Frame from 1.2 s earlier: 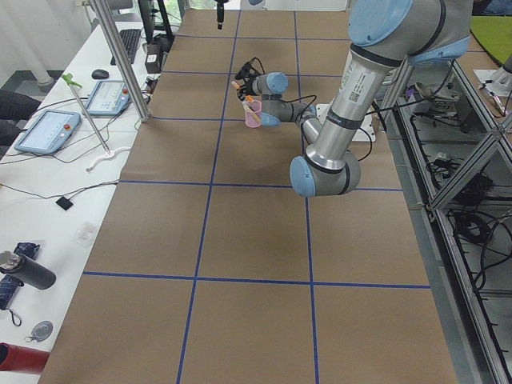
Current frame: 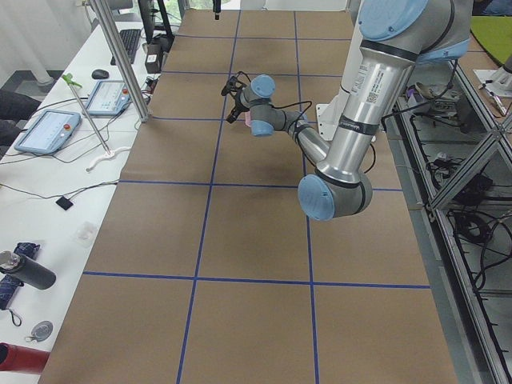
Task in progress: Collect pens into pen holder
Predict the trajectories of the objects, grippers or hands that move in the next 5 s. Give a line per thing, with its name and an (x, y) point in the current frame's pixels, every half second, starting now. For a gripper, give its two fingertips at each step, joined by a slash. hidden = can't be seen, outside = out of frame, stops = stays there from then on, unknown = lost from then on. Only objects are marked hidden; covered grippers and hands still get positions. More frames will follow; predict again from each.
robot's left gripper: (229, 118)/(240, 103) (222, 142)/(233, 127) (209, 176)/(224, 160) (197, 224)/(215, 203) (219, 277)/(231, 250) (229, 287)/(237, 258) (232, 284)/(239, 255) stops
robot's right gripper: (217, 21)/(215, 14) (221, 13)/(219, 6) (238, 6)/outside (249, 7)/outside stops

